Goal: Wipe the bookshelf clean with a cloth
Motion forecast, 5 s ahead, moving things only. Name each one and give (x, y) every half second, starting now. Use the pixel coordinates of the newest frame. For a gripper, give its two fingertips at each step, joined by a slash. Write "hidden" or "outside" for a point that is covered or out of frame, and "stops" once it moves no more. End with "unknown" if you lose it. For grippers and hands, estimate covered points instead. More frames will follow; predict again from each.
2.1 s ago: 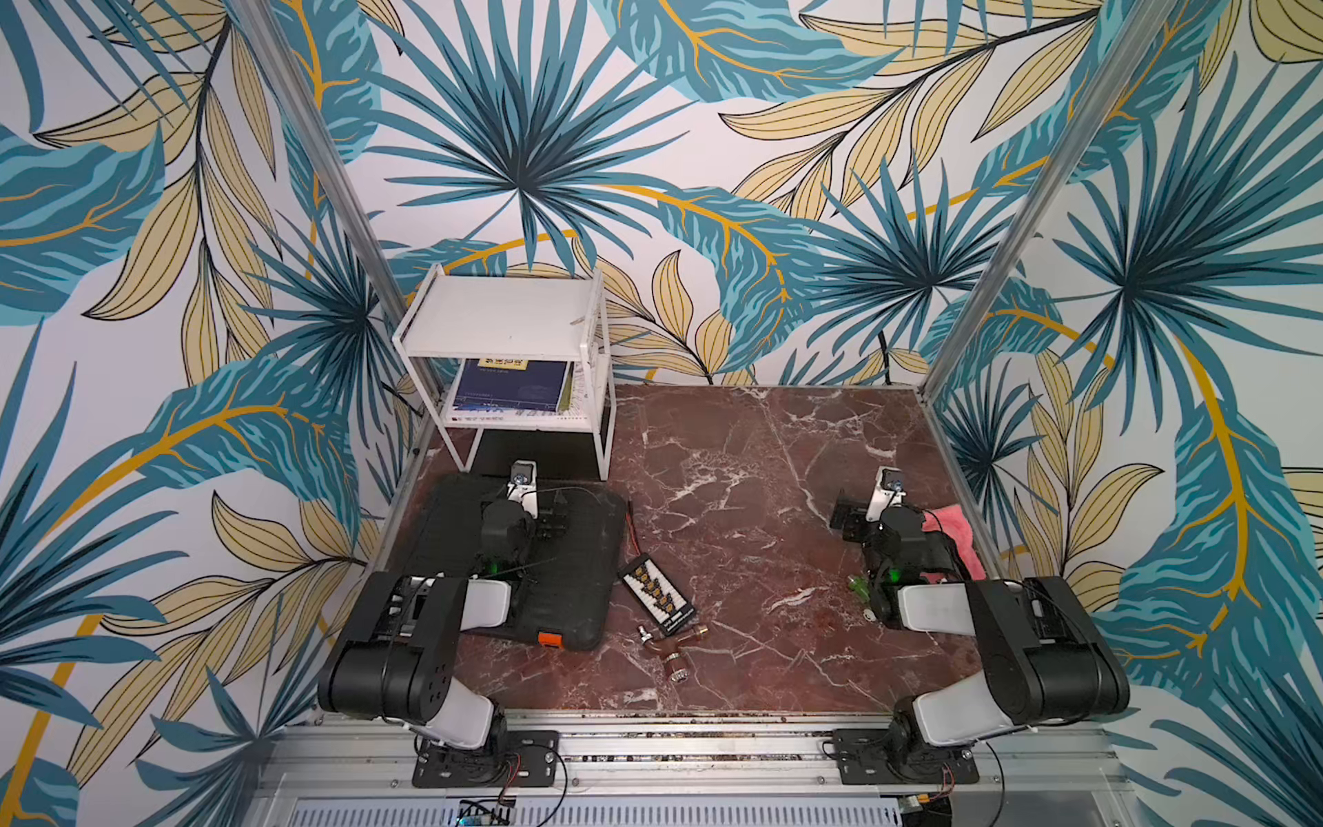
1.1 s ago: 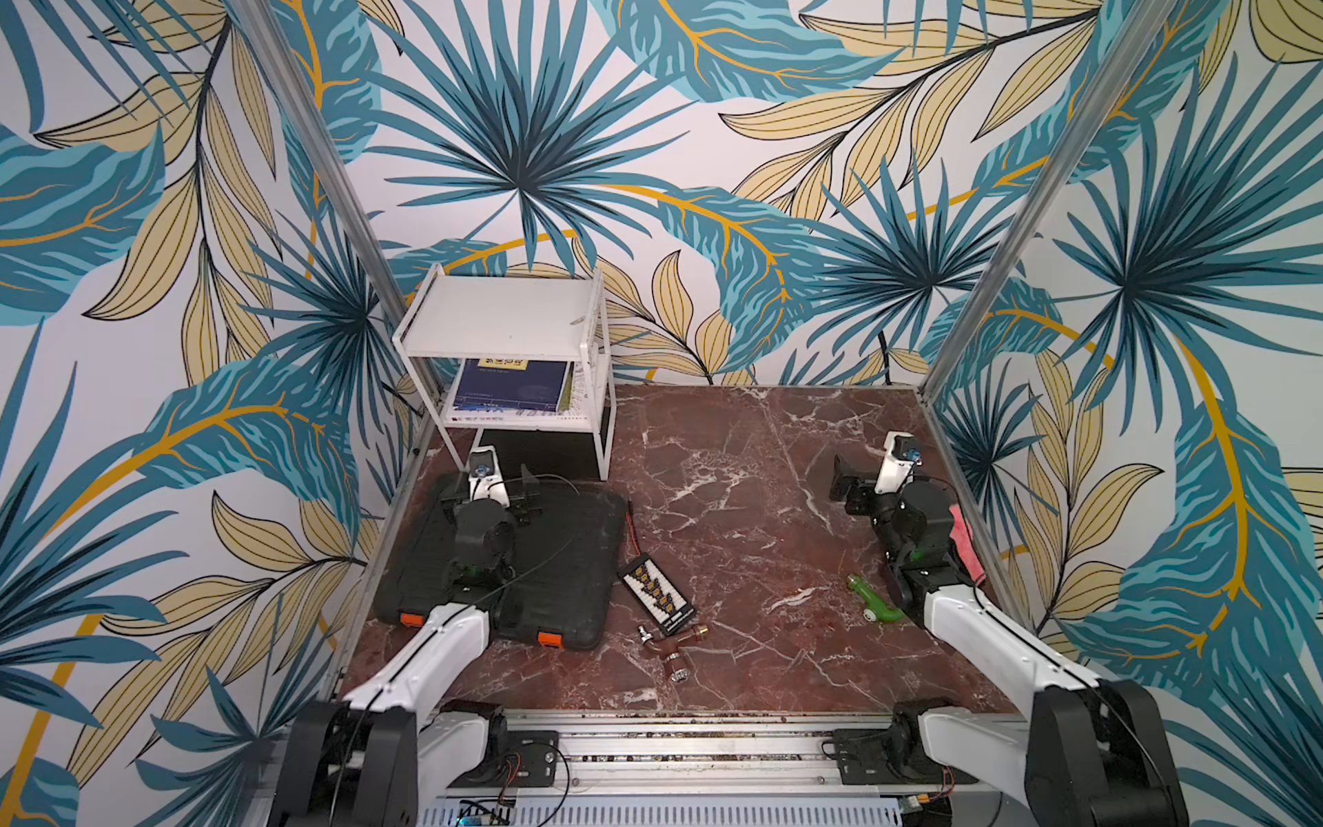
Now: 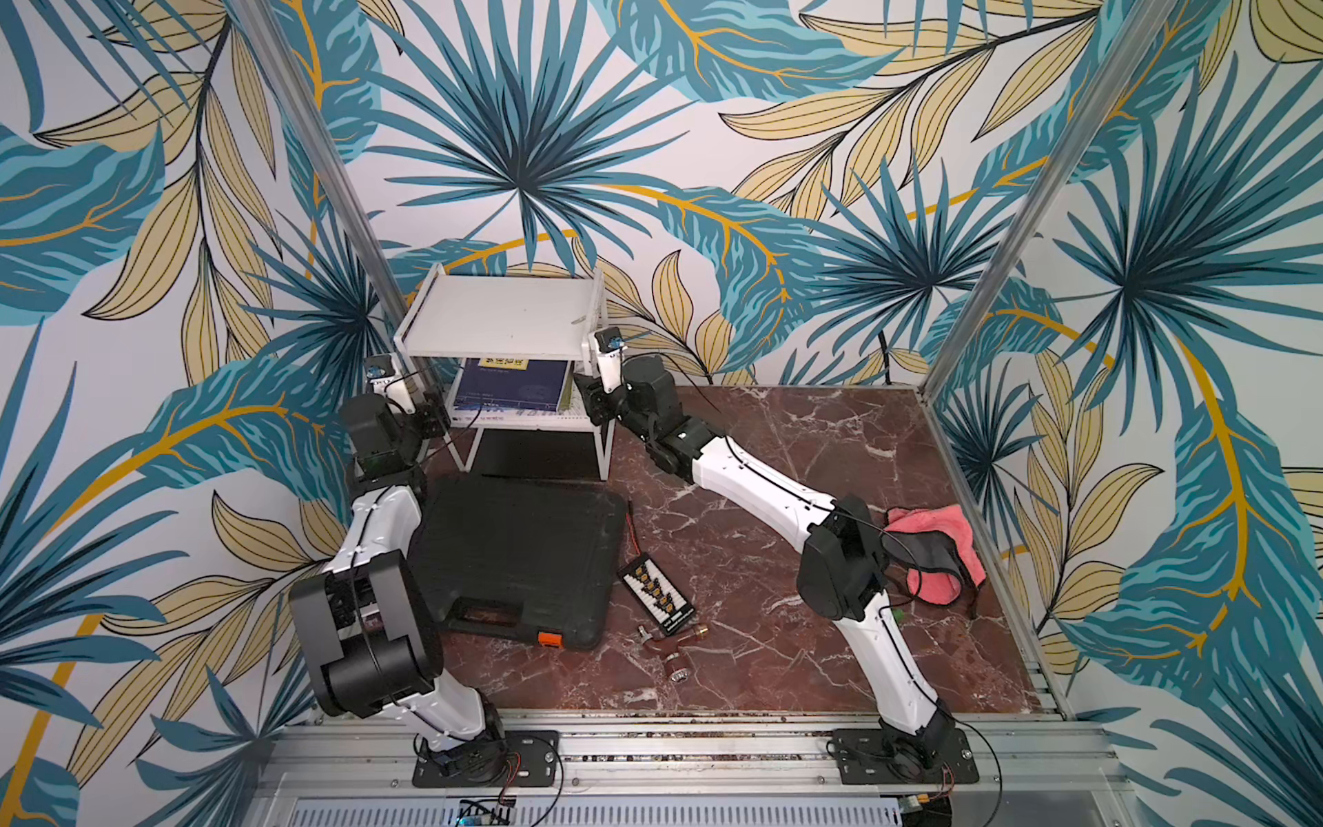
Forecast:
white bookshelf: (517, 376) (565, 389) (641, 406) (717, 420) (730, 415) (740, 407) stops
dark blue book: (513, 382) (560, 397) (630, 417) (696, 435) (708, 432) (719, 426) stops
pink and grey cloth: (932, 554) (932, 554) (932, 554) (932, 554) (932, 554) (931, 551) (927, 542) (924, 533) (924, 548) (909, 533) (822, 496)
robot's left gripper: (399, 391)/(436, 386) (420, 393)/(448, 392) (570, 422)/(578, 424) (627, 447)/(633, 449) (643, 451)/(649, 452) (650, 451)/(674, 458) (621, 450)/(666, 461) (640, 435)/(663, 441) (656, 433)/(661, 436) stops
robot's right gripper: (576, 373)/(599, 364) (594, 382)/(598, 379) (734, 416)/(738, 414) (796, 430)/(801, 428) (811, 457)/(822, 455) (826, 481)/(872, 488) (924, 536)/(963, 581) (949, 519)/(950, 521) (920, 509)/(961, 546) (919, 530)/(925, 534) (808, 499)/(812, 497)

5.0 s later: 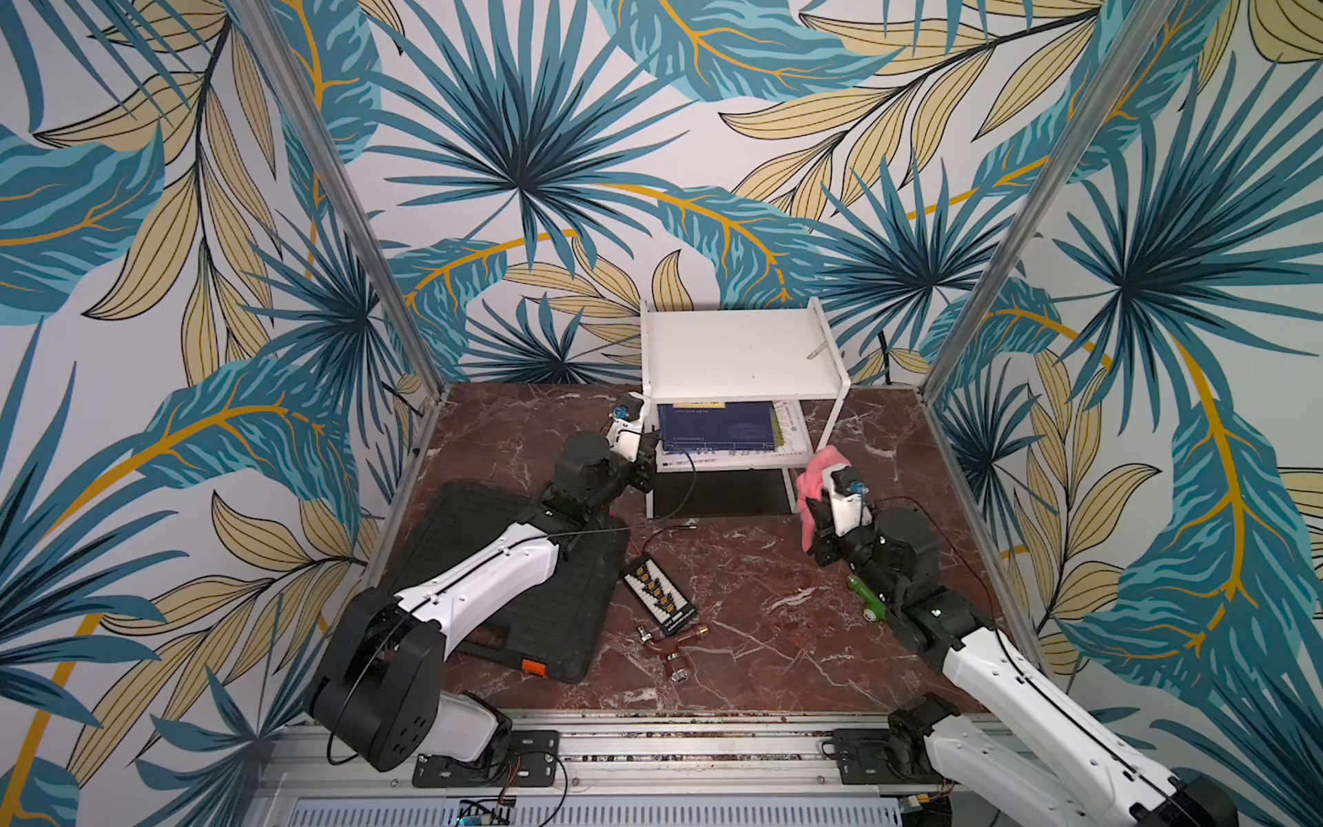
pink and grey cloth: (823, 496) (723, 509) (712, 501) (733, 493) (735, 495) (655, 540) (751, 516) (823, 505) (823, 494) (781, 476) (777, 465)
robot's right gripper: (808, 499)/(813, 497) (705, 488)/(707, 484) (666, 479)/(667, 475) (700, 499)/(700, 495) (740, 516)/(740, 512) (665, 501)/(667, 497) (776, 514)/(778, 511) (819, 503)/(824, 503) (837, 441)/(839, 444) (792, 453)/(795, 455) (783, 442)/(786, 444)

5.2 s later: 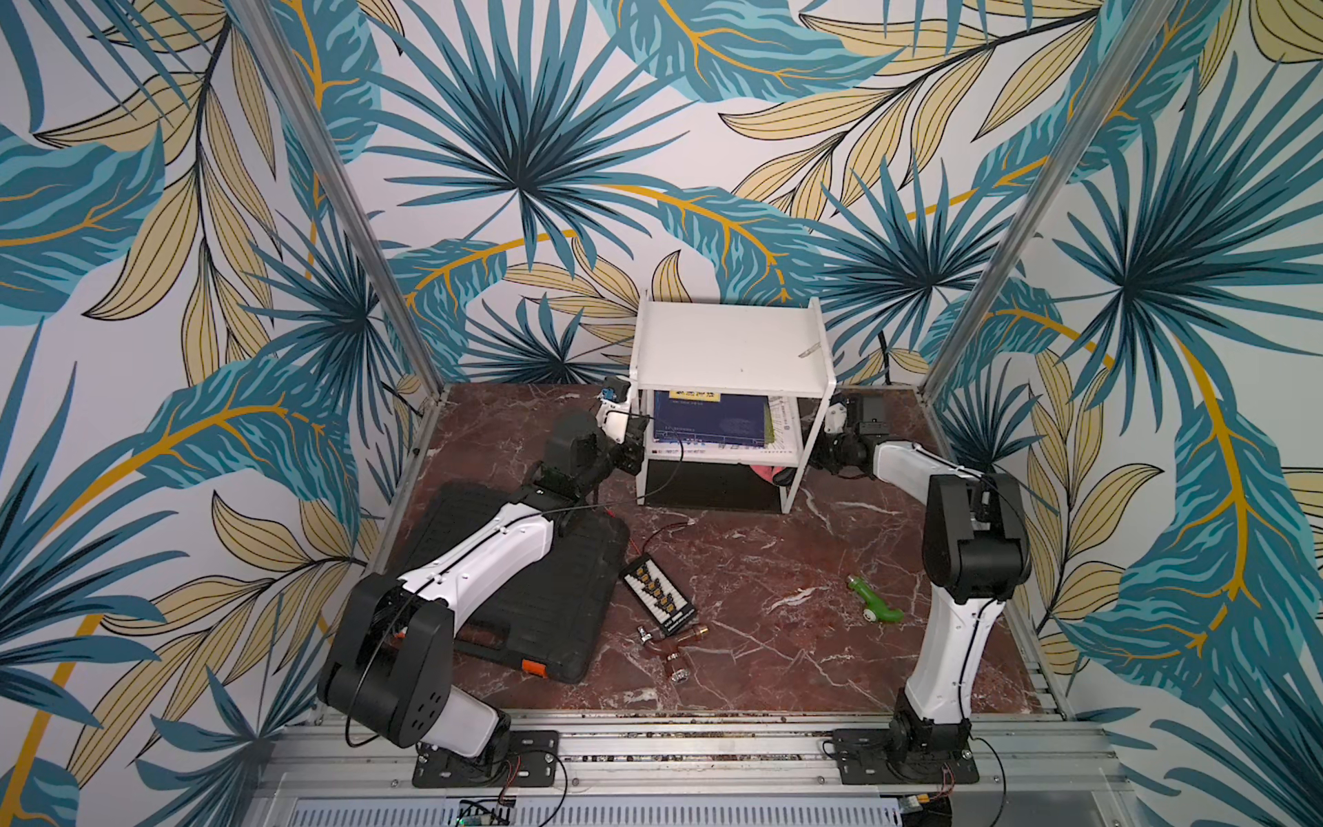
pink and grey cloth: (775, 461) (816, 471) (831, 458) (733, 477) (651, 485) (634, 458) (633, 453) (638, 451) (642, 447) (638, 422) (635, 376)
robot's left gripper: (640, 417)/(645, 419) (648, 418)/(653, 420) (643, 476)/(675, 496) (760, 505)/(777, 547) (613, 482)/(617, 482) (640, 471)/(642, 470) (642, 447)/(644, 445) (656, 435)/(657, 434) (645, 393)/(647, 392) (663, 462)/(665, 461) (632, 453)/(634, 452)
robot's right gripper: (787, 446)/(789, 448) (866, 452)/(868, 454) (843, 474)/(844, 473) (754, 496)/(755, 493) (804, 452)/(841, 455) (810, 396)/(846, 401) (811, 400)/(835, 402) (817, 399)/(825, 398) stops

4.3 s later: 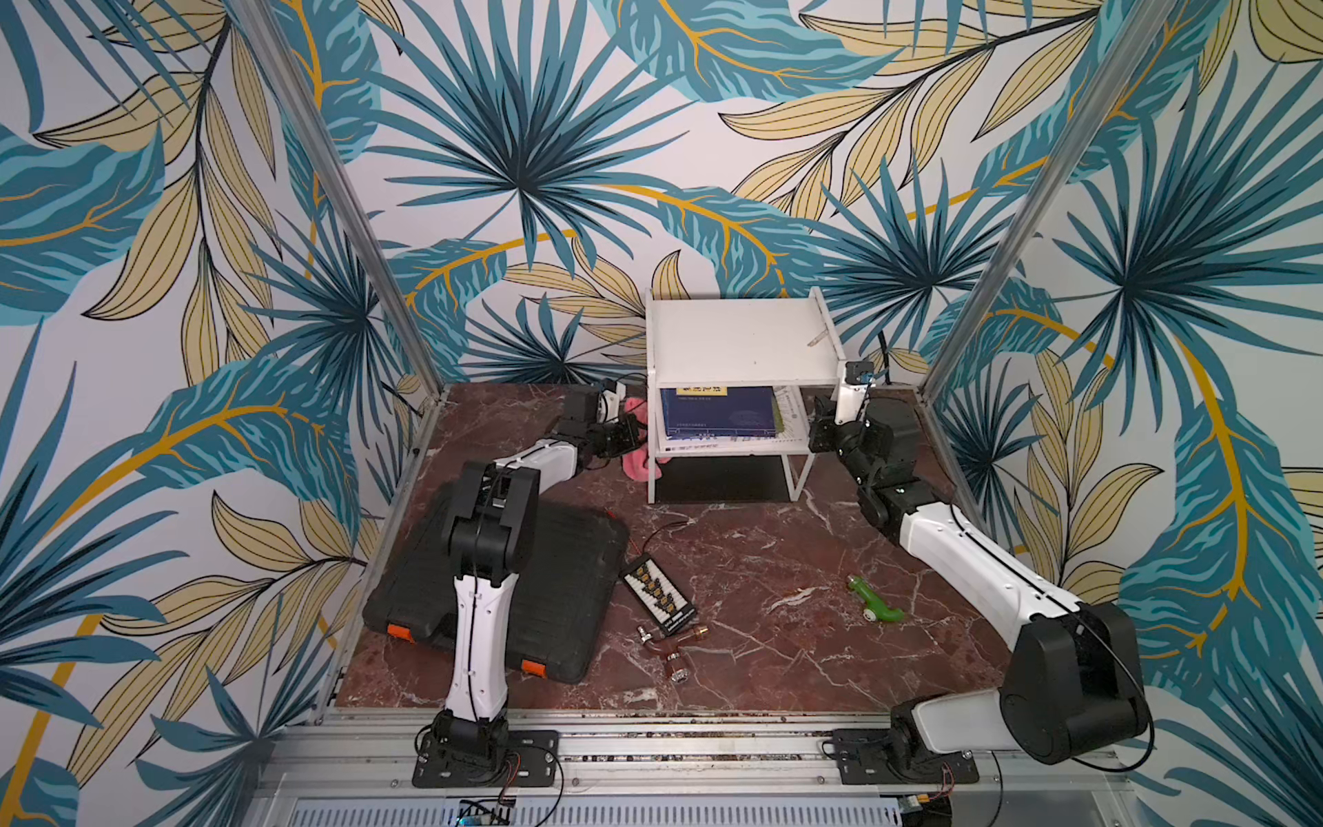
pink and grey cloth: (639, 440) (636, 395) (634, 349) (639, 370) (630, 400) (621, 426) (630, 440) (655, 449) (655, 521) (728, 517) (705, 479)
robot's left gripper: (653, 432)/(655, 431) (649, 441)/(651, 440) (619, 397)/(622, 397) (653, 366)/(655, 365) (643, 414)/(645, 413) (599, 426)/(602, 425) (651, 409)/(655, 409) (655, 440)/(659, 440) (661, 512)/(664, 512) (739, 514)/(742, 517) (694, 475)/(728, 488)
robot's right gripper: (816, 398)/(823, 397) (817, 398)/(824, 397) (818, 399)/(825, 399) (818, 399)/(825, 399) (818, 400)/(825, 400) (821, 403)/(828, 403) (821, 403)/(828, 403) (819, 401)/(826, 401) (811, 455)/(847, 451) (733, 526)/(756, 483) (731, 480)/(733, 478)

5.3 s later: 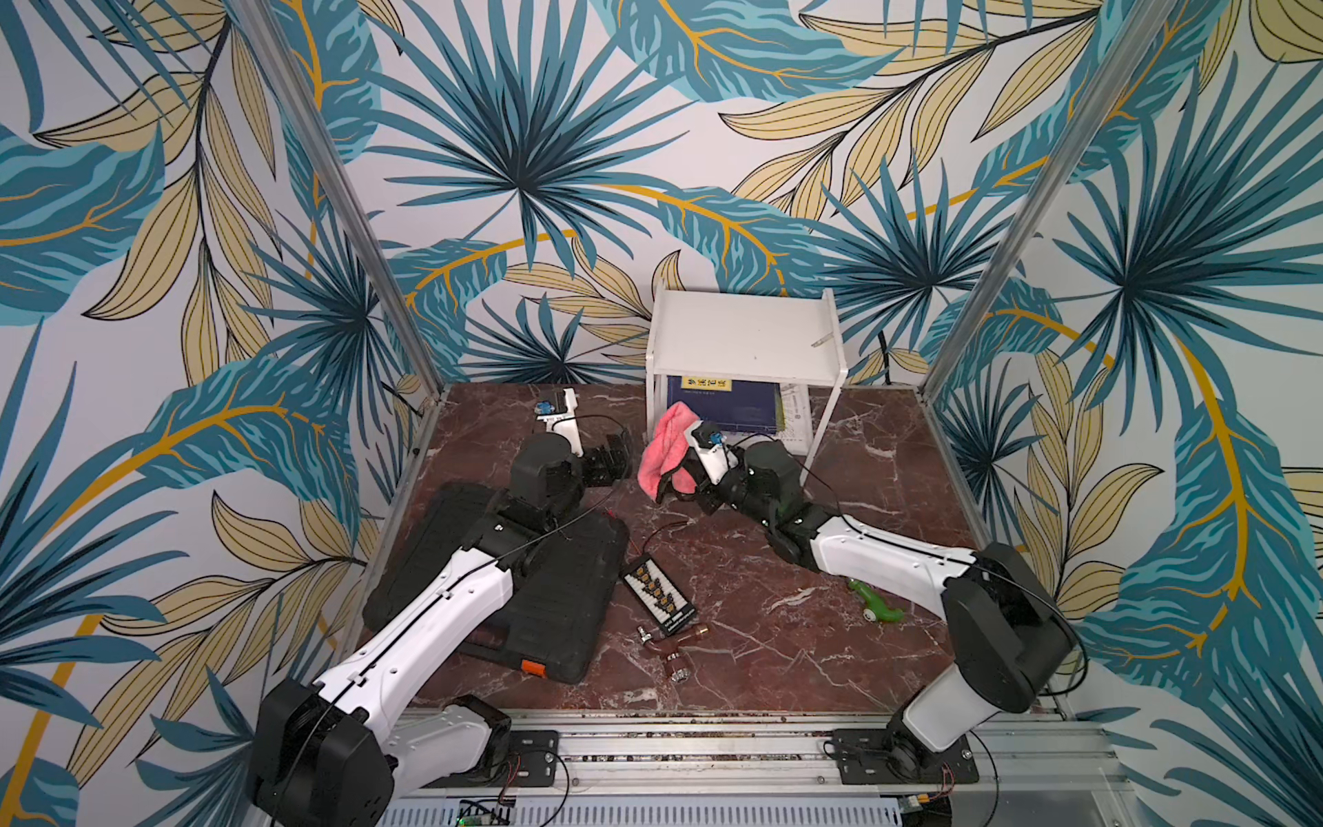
pink and grey cloth: (672, 451) (697, 449) (744, 440) (792, 431) (839, 422) (847, 429) (841, 423) (813, 400) (831, 355) (830, 403) (817, 427)
robot's left gripper: (578, 434)/(630, 429) (633, 398)/(666, 404) (651, 402)/(657, 404) (648, 408)/(653, 410) stops
robot's right gripper: (683, 457)/(686, 455) (707, 458)/(711, 456) (759, 471)/(763, 469) (749, 454)/(752, 452) (842, 437)/(846, 436) (853, 395)/(857, 396) (841, 393)/(843, 394) (820, 403)/(821, 404) (810, 349)/(812, 351) (812, 387)/(814, 389) (817, 395)/(820, 395)

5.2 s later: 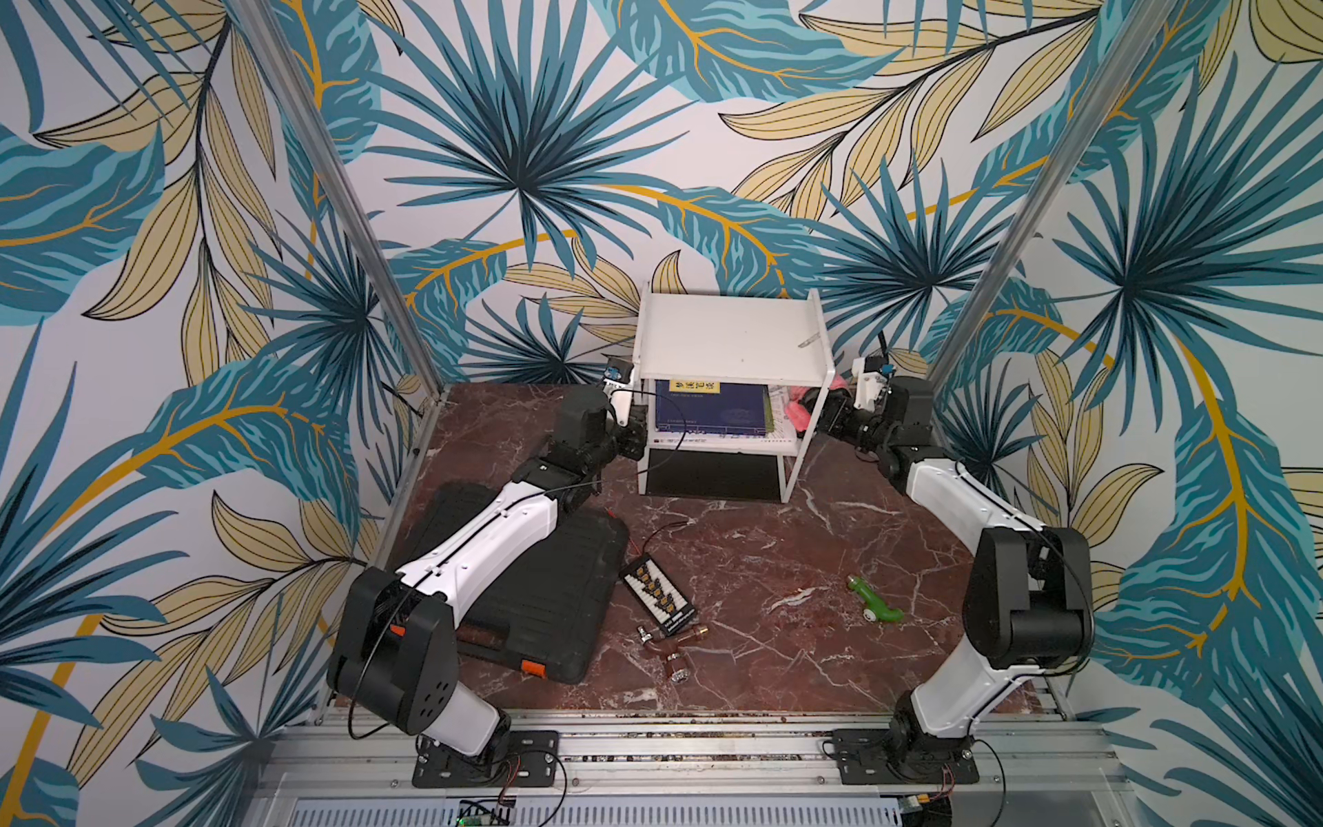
pink and grey cloth: (814, 409) (808, 397) (853, 399) (879, 359) (870, 337) (809, 322) (814, 315) (814, 309) (844, 334) (847, 321) (856, 281)
robot's right gripper: (807, 402)/(809, 403) (798, 376)/(800, 378) (870, 400)/(873, 400) (826, 404)/(829, 403) (854, 343)/(858, 342) (812, 311)/(816, 311) (817, 292)/(821, 292) (824, 313)/(828, 312) (866, 332)/(871, 331) (855, 330)/(859, 330) (833, 310)/(836, 310)

